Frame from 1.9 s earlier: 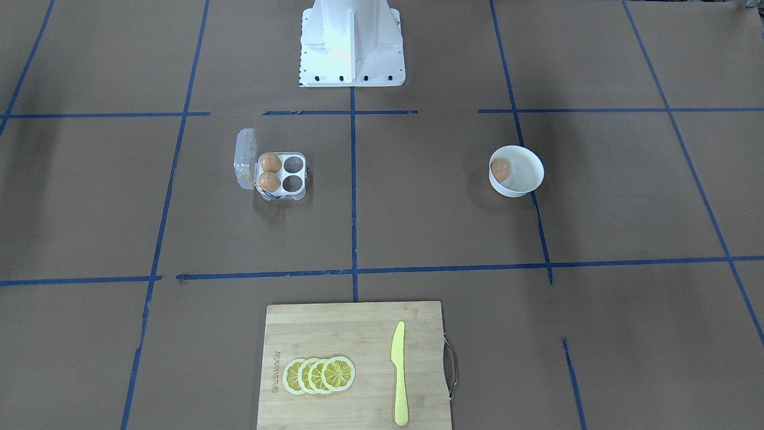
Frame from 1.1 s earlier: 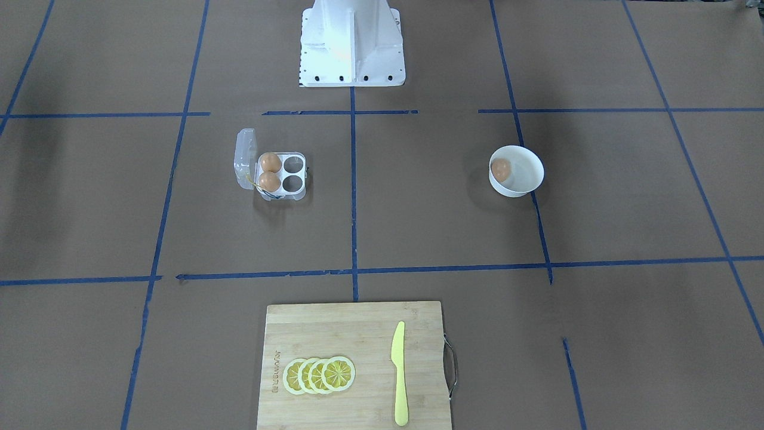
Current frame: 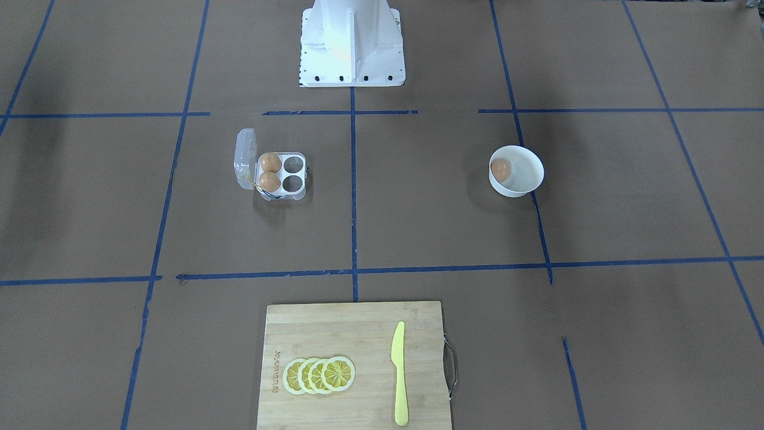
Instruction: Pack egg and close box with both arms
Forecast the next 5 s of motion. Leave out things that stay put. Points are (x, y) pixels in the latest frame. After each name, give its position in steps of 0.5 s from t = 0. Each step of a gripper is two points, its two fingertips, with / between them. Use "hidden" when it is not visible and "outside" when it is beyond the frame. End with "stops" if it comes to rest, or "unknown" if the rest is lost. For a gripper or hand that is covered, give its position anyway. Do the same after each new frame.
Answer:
robot's left gripper: outside outside outside outside/(724, 168) (620, 183)/(581, 164) (564, 180)/(535, 161) (532, 176)/(508, 162) (524, 176)/(503, 164) (514, 174)/(493, 162) stops

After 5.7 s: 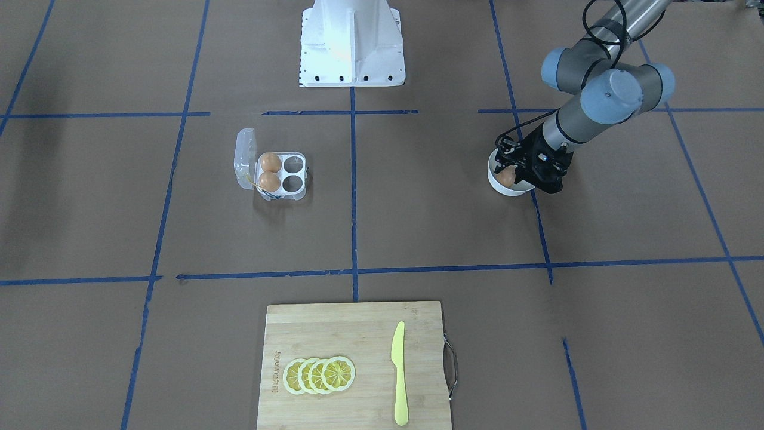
brown egg: (506, 176) (506, 170) (506, 164) (491, 160) (437, 160) (383, 160) (336, 160) (307, 161) (290, 161) stops
robot's left gripper: (514, 181)/(497, 172) (515, 180)/(498, 171) (523, 170)/(506, 160) (504, 168)/(486, 157) (429, 167)/(410, 157) (397, 163)/(379, 153) (340, 166)/(320, 157) (305, 168)/(285, 158) (298, 162)/(278, 153) (305, 164)/(272, 149) (312, 168)/(276, 151)

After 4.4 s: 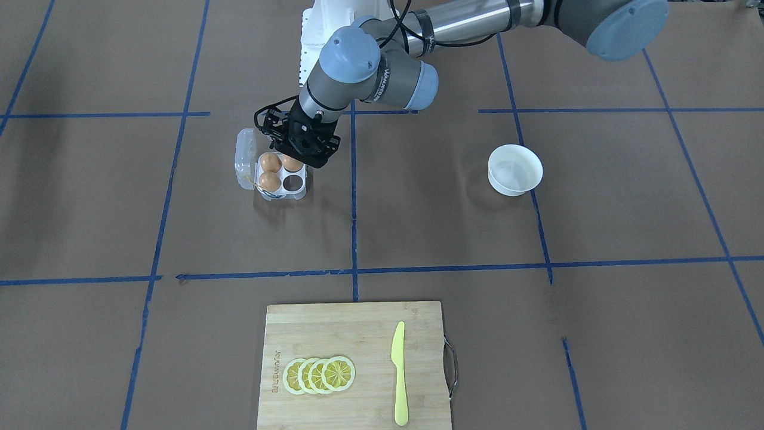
brown egg: (292, 161) (292, 161) (297, 161) (305, 161) (312, 160) stops
clear plastic egg box: (271, 170) (271, 170) (278, 170) (289, 170) (300, 171) stops
robot's left gripper: (301, 162)/(275, 150) (308, 165)/(272, 149) (351, 178)/(316, 162) (414, 194)/(380, 174) (457, 207)/(422, 185) (521, 217)/(481, 195) (672, 226)/(624, 204) outside/(758, 195) outside outside outside
robot's right gripper: outside outside (80, 181)/(40, 185) (270, 175)/(235, 175) (348, 150)/(309, 149) (292, 163)/(252, 159) (137, 184)/(91, 184) outside outside outside outside

